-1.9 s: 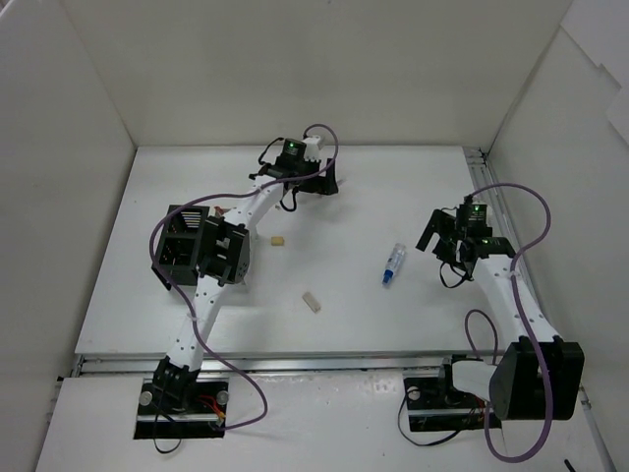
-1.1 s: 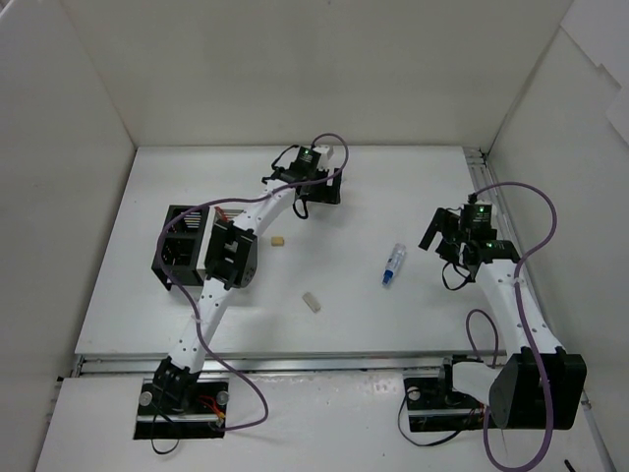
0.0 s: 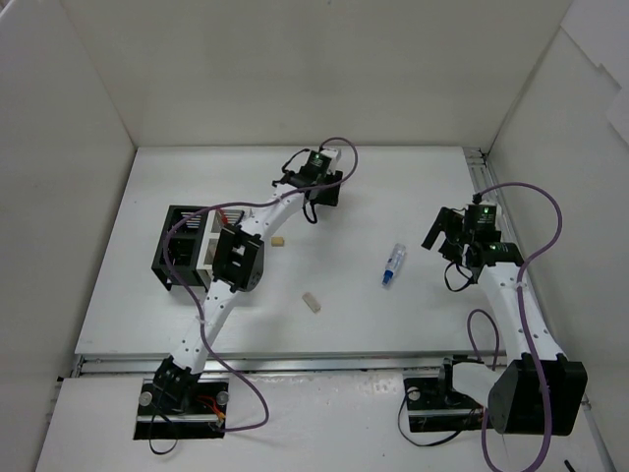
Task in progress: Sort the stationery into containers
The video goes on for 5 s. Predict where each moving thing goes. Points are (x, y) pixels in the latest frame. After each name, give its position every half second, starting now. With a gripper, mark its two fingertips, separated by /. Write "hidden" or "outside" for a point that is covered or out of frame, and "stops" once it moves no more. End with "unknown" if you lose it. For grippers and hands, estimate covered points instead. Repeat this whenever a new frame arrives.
purple highlighter: hidden (340, 196) (341, 200) (336, 237) (332, 248) (328, 252) (326, 250) (314, 241) hidden hidden hidden
robot's left gripper: (324, 202)/(336, 204) (332, 207)/(337, 208) (335, 212)/(337, 213) (319, 249)/(321, 250) (316, 257)/(326, 263) (332, 236)/(350, 249) (332, 250)/(334, 252) (296, 202)/(299, 203) (215, 226)/(217, 226) (212, 234)/(215, 233) (204, 236)/(240, 229)

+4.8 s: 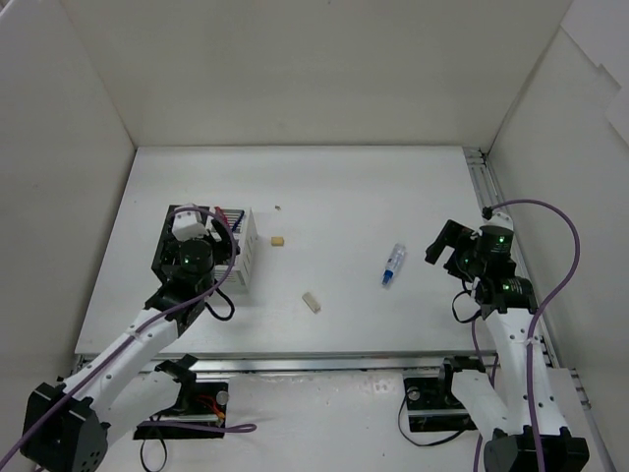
robot's left gripper: (198, 240)/(227, 230) (275, 237)/(311, 245) (296, 298)/(329, 308) (309, 301)/(319, 303) (287, 261)/(291, 262) (180, 238)/(185, 236) (164, 252)/(176, 244) (214, 228)/(252, 232) (282, 221)/(298, 248) (275, 234)/(289, 258) (274, 240)/(281, 250)

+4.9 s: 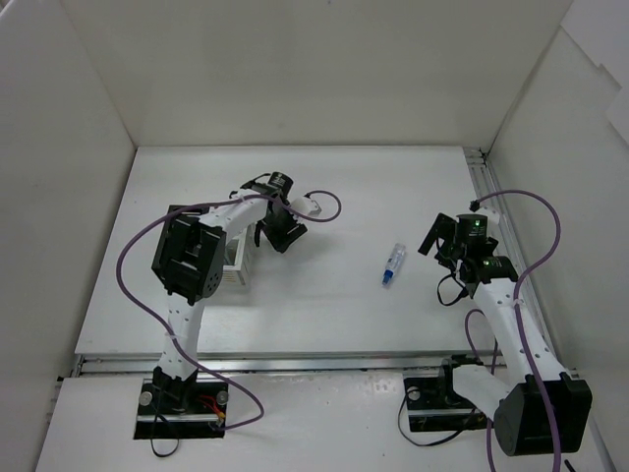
clear bottle with blue cap: (394, 265) (394, 265) (394, 265) (394, 265) (394, 265) (394, 265) (392, 264) (372, 258) (339, 242) (330, 235) (326, 233)
robot's left gripper: (274, 239)/(282, 252) (280, 240)/(282, 244) (224, 191)/(230, 192) (170, 244)/(175, 242) (159, 255)/(190, 243) (181, 239)/(220, 234) (242, 238)/(275, 256) (280, 245)/(306, 274) (314, 252)/(332, 289) (327, 236)/(344, 271) (317, 225)/(335, 258)
robot's right gripper: (425, 245)/(459, 262) (426, 244)/(460, 261) (427, 244)/(460, 261) (426, 246)/(459, 262) (420, 248)/(454, 263) (391, 248)/(425, 256) (385, 252)/(410, 261) (372, 250)/(380, 255) (331, 225)/(333, 234) (318, 217)/(319, 226) (314, 220)/(316, 229)

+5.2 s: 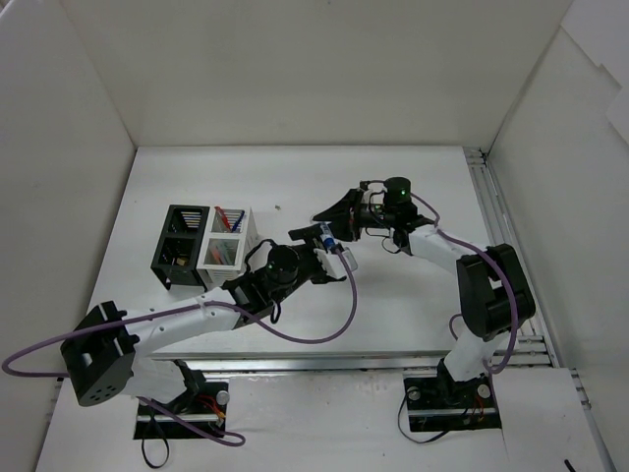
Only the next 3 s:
robot's left gripper: (321, 227)/(334, 253) (325, 227)/(331, 238) (328, 231)/(333, 241) (299, 218)/(307, 226) (182, 202)/(194, 202) (177, 217)/(187, 216) (166, 218)/(193, 212)
robot's right gripper: (314, 220)/(316, 230) (315, 219)/(317, 229) (313, 214)/(317, 236) (327, 196)/(331, 226) (357, 203)/(370, 227) (362, 209)/(378, 231) (365, 210)/(381, 232)

